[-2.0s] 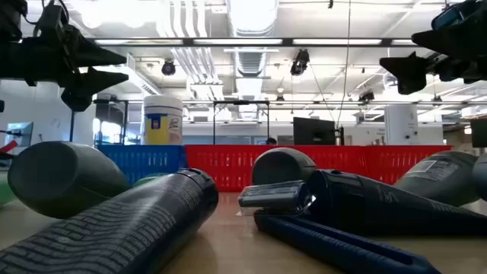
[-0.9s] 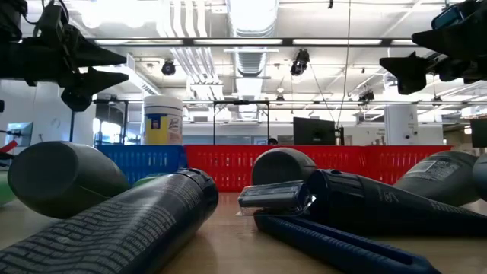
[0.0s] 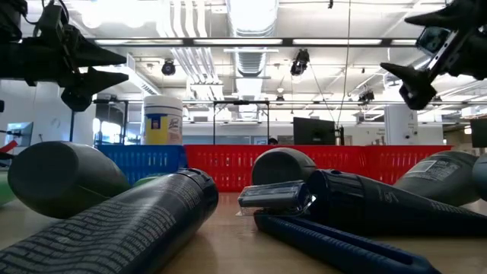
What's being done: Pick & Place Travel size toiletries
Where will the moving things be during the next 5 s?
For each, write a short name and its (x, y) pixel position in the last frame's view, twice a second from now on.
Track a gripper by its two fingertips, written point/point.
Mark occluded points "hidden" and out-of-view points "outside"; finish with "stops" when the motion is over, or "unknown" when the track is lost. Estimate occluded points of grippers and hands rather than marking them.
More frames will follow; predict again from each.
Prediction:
robot's right gripper: (403, 24)/(382, 67) outside outside outside outside outside outside outside outside outside outside

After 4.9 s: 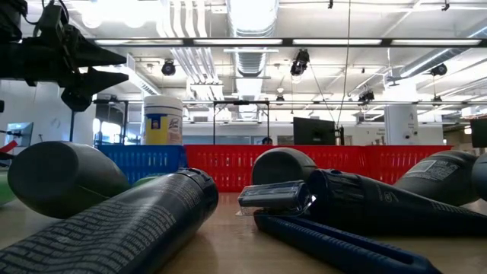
small green bottle: hidden hidden (374, 91) (355, 93) (345, 91) (333, 82) (319, 68) (312, 58) (301, 53) (287, 47) (277, 45)
robot's left gripper: (127, 81)/(125, 66) (127, 81)/(125, 66) (127, 81)/(125, 66) (127, 81)/(125, 66) (127, 67)/(125, 45) (125, 75)/(126, 55) (170, 46)/(169, 31) (218, 53)/(208, 57) (258, 42)/(246, 49) (273, 41)/(260, 47) (269, 45)/(257, 50)
robot's right gripper: outside outside (361, 89)/(373, 101) (345, 93)/(358, 105) (336, 89)/(348, 102) (330, 79)/(342, 94) (311, 63)/(321, 82) (303, 42)/(312, 63) (298, 44)/(306, 66) (283, 37)/(290, 59) (271, 34)/(277, 56)

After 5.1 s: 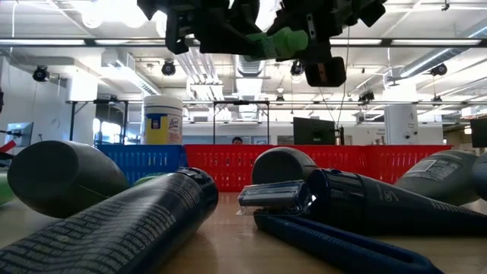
small green bottle: (275, 45) (255, 78) (235, 110) (224, 130) hidden hidden hidden hidden hidden hidden hidden
small green bottle: (3, 188) (3, 188) (3, 188) (3, 188) (3, 188) (3, 188) (3, 188) (3, 188) (3, 188) (55, 157) (121, 117)
robot's left gripper: (268, 45)/(257, 50) (257, 61)/(248, 64) (212, 105)/(201, 108) (231, 134)/(220, 139) (238, 140)/(223, 147) (216, 120)/(199, 127) (64, 92)/outside (46, 141)/outside (32, 158)/outside (24, 196)/outside (61, 157)/(21, 161)
robot's right gripper: (270, 34)/(276, 56) (268, 21)/(277, 55) (302, 13)/(316, 55) (310, 14)/(324, 54) (311, 16)/(324, 52) (315, 26)/(328, 60) (316, 29)/(330, 67) (316, 28)/(331, 67) (317, 31)/(330, 65) (317, 30)/(331, 67) (316, 23)/(329, 60)

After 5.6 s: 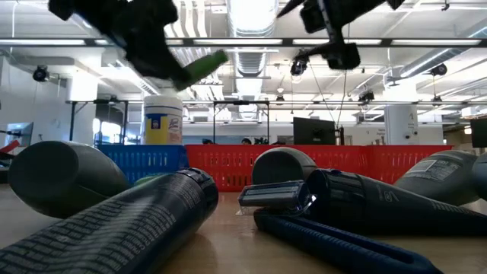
small green bottle: (199, 70) (209, 90) (219, 110) (222, 124) (217, 130) hidden hidden hidden hidden hidden hidden
small green bottle: (157, 189) (157, 189) (157, 189) (157, 189) (157, 189) (157, 189) (157, 189) (159, 189) (170, 181) (196, 144) (223, 106)
dark gray bottle: (67, 180) (67, 180) (67, 180) (67, 180) (67, 180) (67, 180) (67, 180) (65, 180) (56, 180) (52, 180) (49, 180)
robot's left gripper: (192, 80)/(192, 75) (218, 83)/(220, 78) (203, 111)/(213, 101) (217, 136)/(232, 121) (207, 138)/(225, 122) (207, 128)/(229, 104) (195, 103)/(156, 103) (188, 147)/(124, 155) (199, 178)/(132, 185) (180, 194)/(134, 193) (217, 112)/(204, 107)
robot's right gripper: (277, 22)/(292, 60) (247, 31)/(264, 71) (264, 38)/(282, 71) (274, 42)/(296, 76) (278, 46)/(298, 77) (279, 47)/(301, 80) (284, 50)/(304, 81) (290, 57)/(312, 86) (291, 55)/(314, 87) (294, 59)/(316, 88) (304, 43)/(322, 70)

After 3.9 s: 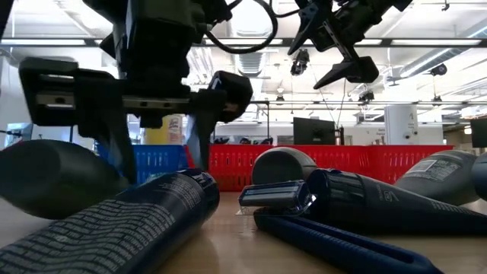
small green bottle: (164, 189) (191, 151) (218, 114) (230, 101) (221, 113) (232, 130) (230, 161) (228, 168) stops
red plastic basket: (230, 168) (226, 168) (222, 168) stops
robot's left gripper: (203, 169)/(136, 177) (185, 200)/(129, 202) (205, 130)/(184, 126) (215, 122)/(227, 113) (209, 123)/(222, 113) (226, 143)/(243, 133) (220, 139)/(247, 127) (153, 113)/(109, 94) (118, 125)/(38, 123) (114, 131)/(34, 126) (117, 124)/(29, 117)
robot's right gripper: (290, 55)/(314, 88) (294, 59)/(316, 88) (300, 42)/(318, 70) (311, 52)/(333, 75) (312, 55)/(336, 79) (317, 52)/(336, 76) (319, 53)/(337, 76) (321, 53)/(336, 76) (321, 54)/(336, 76) (322, 58)/(338, 80) (326, 69)/(345, 91)

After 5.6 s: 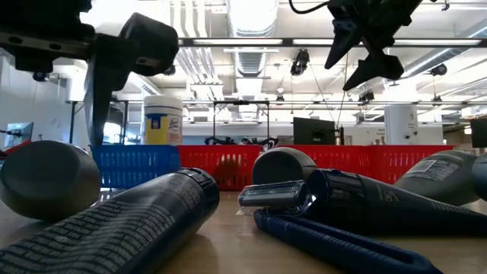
dark gray bottle: (49, 180) (49, 180) (49, 180) (49, 180) (49, 180) (49, 180) (49, 180) (49, 180) (49, 180) (57, 180) (67, 180)
robot's left gripper: (97, 138)/outside (107, 127)/(0, 128) (103, 133)/outside (105, 131)/(3, 130) (110, 122)/(3, 118) (119, 124)/outside (121, 134)/(3, 145) (109, 146)/outside (113, 160)/(6, 173) (108, 172)/(10, 178) (110, 190)/(20, 200)

